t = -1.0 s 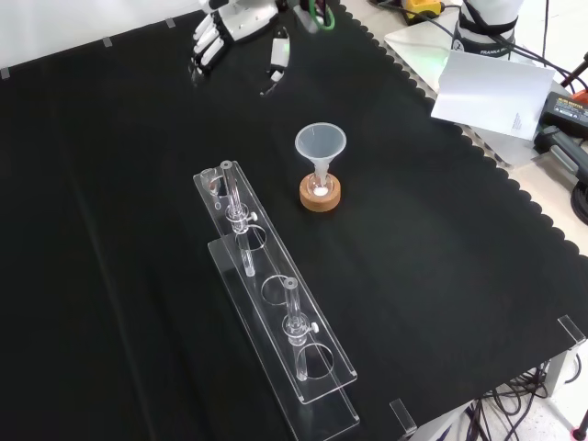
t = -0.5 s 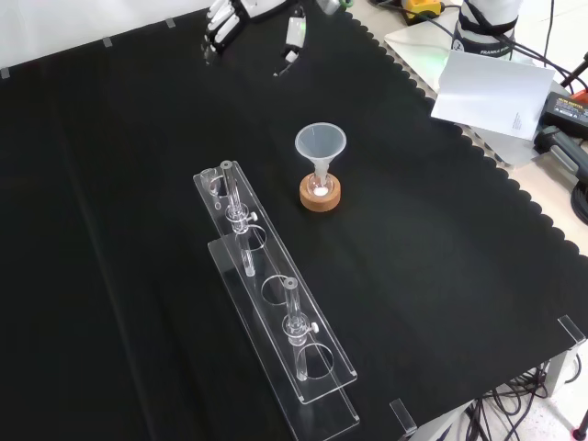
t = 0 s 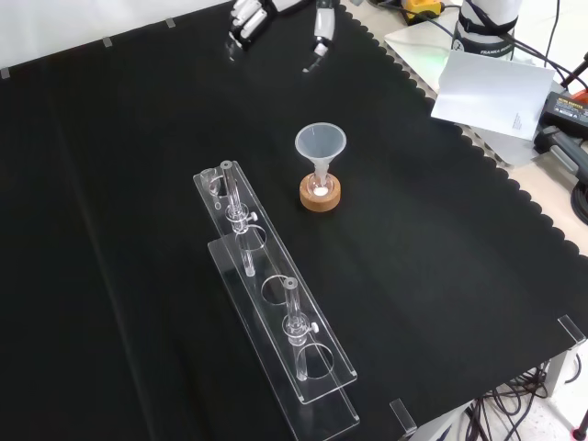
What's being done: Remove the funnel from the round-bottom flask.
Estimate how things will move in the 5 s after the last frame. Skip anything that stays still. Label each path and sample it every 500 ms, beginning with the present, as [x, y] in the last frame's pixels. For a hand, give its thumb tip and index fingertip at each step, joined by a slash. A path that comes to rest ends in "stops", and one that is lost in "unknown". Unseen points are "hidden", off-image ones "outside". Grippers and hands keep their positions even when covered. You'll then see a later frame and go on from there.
translucent plastic funnel: [321, 148] [321, 148] [321, 148] [321, 148] [321, 148] [321, 148] [321, 148] [321, 147] [322, 141] [323, 136] [324, 131]
white five-fingered robot hand: [306, 71]/[233, 60] [342, 91]/[266, 88] [357, 107]/[279, 108] [358, 120]/[280, 122] [359, 133]/[282, 137] [359, 146]/[282, 152] [358, 155]/[284, 163] [355, 155]/[285, 162] [355, 150]/[287, 155] [355, 145]/[289, 147] [355, 141]/[290, 141]

